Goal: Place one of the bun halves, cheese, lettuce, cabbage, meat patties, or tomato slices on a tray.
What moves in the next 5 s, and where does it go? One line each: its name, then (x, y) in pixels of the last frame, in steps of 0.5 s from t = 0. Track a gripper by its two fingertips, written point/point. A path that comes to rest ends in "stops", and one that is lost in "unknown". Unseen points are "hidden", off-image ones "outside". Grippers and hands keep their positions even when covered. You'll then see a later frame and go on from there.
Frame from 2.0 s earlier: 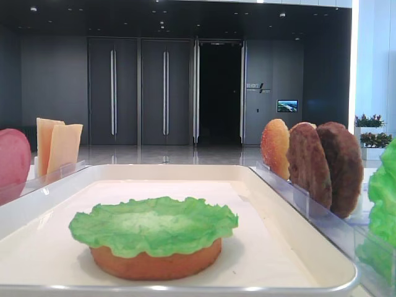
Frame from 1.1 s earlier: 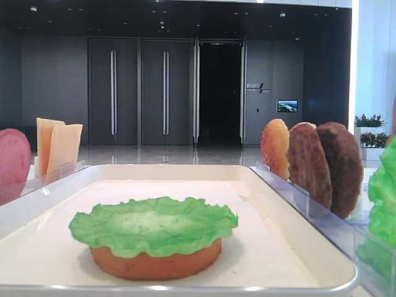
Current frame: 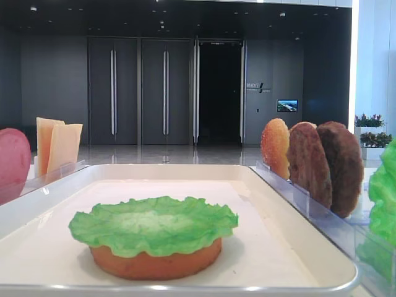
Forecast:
black robot gripper: outside outside outside outside outside outside (35, 100)/(0, 99) (47, 105)/(0, 103) (41, 105)/(0, 103) (46, 111)/(0, 110) (49, 123)/(0, 121)

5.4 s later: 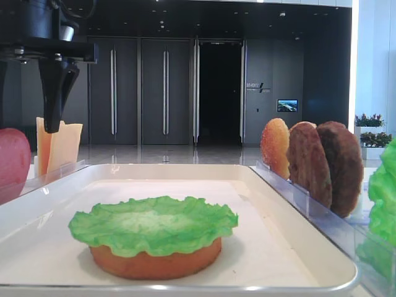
red tomato slice: (9, 167) (9, 167) (9, 167) (9, 167) (9, 167) (7, 167) (5, 167) (5, 146) (2, 100) hidden hidden
black robot gripper: (51, 132)/(0, 131) (53, 143)/(0, 141) (51, 149)/(0, 147) (44, 150)/(0, 148) (34, 151)/(0, 148) (16, 150)/(0, 148) (5, 148)/(0, 147) (4, 125)/(0, 124) (2, 77)/(0, 75) outside outside

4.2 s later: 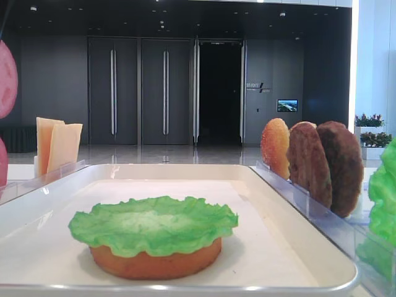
red tomato slice: (1, 79) hidden hidden hidden hidden (120, 5) (125, 33) (133, 77) (142, 120) (166, 142) (177, 164)
black robot gripper: (0, 54)/(0, 53) outside outside outside outside outside outside outside (128, 87)/(104, 99) (151, 111)/(131, 125) (161, 134)/(143, 148)

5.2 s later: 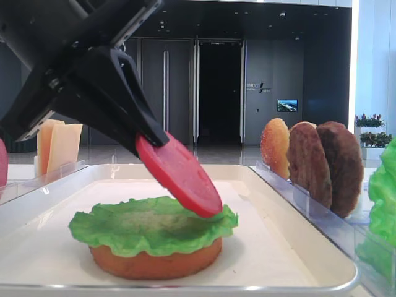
red tomato slice: (179, 173) (178, 176) (177, 178) (176, 179) (172, 183) (164, 188) (158, 193) (153, 202) (150, 211) (148, 217) (148, 217)
black robot gripper: (163, 142)/(144, 157) (162, 147)/(144, 161) (161, 150)/(143, 165) (159, 151)/(142, 166) (154, 155)/(136, 171) (145, 163)/(123, 181) (148, 162)/(110, 190) (158, 155)/(94, 201) (146, 164)/(73, 211) (134, 158)/(59, 202) (114, 110)/(48, 154)

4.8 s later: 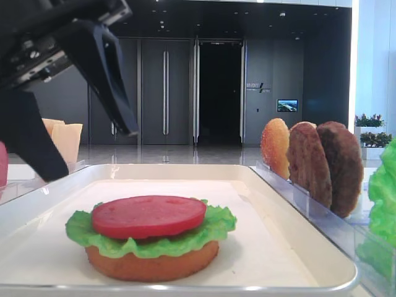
black robot gripper: (131, 132)/(58, 177) (89, 76)/(32, 119) (47, 20)/(6, 60) outside outside outside outside outside outside outside outside

